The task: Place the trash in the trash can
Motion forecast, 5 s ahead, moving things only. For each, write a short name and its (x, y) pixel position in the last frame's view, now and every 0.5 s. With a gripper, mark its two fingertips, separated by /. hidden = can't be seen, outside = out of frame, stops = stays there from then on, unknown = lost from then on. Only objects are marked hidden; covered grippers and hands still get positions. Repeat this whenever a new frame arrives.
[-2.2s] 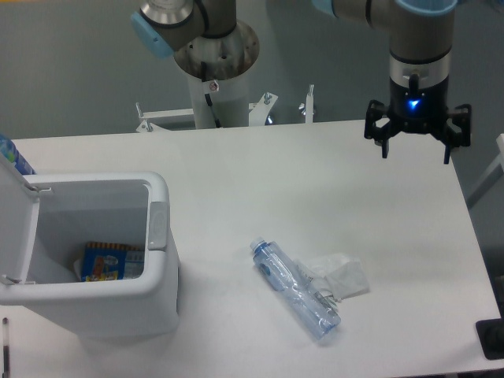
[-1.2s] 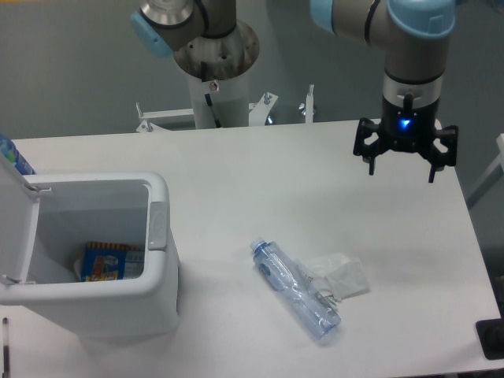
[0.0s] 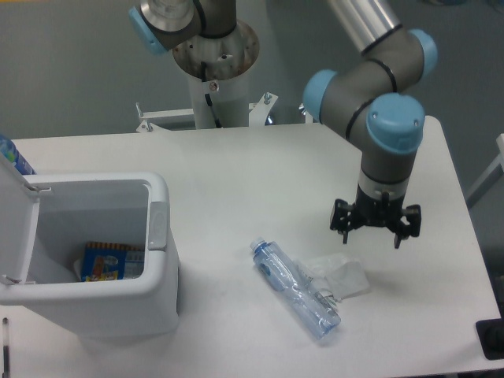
crumpled white plastic wrapper: (334, 279) (334, 279) (334, 279) (334, 279) (335, 280) (339, 267) (353, 251) (345, 255) (296, 256) (154, 240) (59, 214)
clear plastic bottle: (296, 290) (296, 290) (296, 290) (296, 290) (294, 293) (289, 298) stops
gripper: (394, 243)/(347, 239) (399, 272)/(354, 260) (380, 271)/(344, 246) (371, 298)/(337, 270) (351, 285)/(351, 285) (365, 256)/(365, 256) (383, 234)/(383, 234) (376, 238)/(376, 238) (335, 242)/(335, 242) (177, 217)/(177, 217) (91, 199)/(60, 187)

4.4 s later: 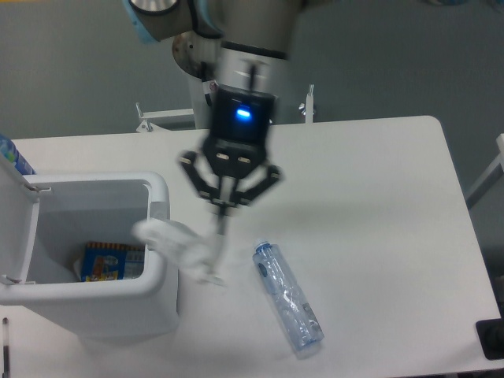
crumpled white plastic wrapper: (184, 249) (50, 209) (87, 233) (124, 258) stops
clear plastic bottle: (289, 298) (289, 298) (289, 298) (289, 298) (289, 298) (289, 298) (289, 298) (289, 298) (291, 296) (293, 296) (306, 293)
gripper: (216, 230)/(216, 230) (84, 195)/(79, 193) (102, 195)/(40, 170) (247, 241)/(186, 238) (320, 284)/(272, 296) (334, 302)/(291, 318) (334, 313)/(292, 326) (326, 316)/(285, 329) (318, 320)/(289, 329) (317, 321)/(291, 329) (334, 321)/(304, 329)

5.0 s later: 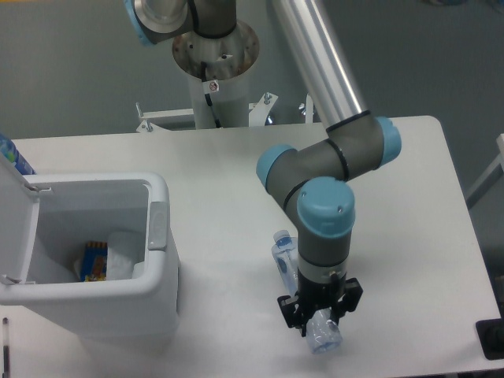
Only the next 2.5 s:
clear plastic bottle: (306, 293) (317, 301) (259, 265) (144, 257) (62, 260) (73, 265)
gripper: (334, 321)/(304, 329) (356, 332)/(321, 341) (302, 295)/(254, 293) (131, 272)/(77, 258) (74, 282)/outside (179, 276)/(101, 261)

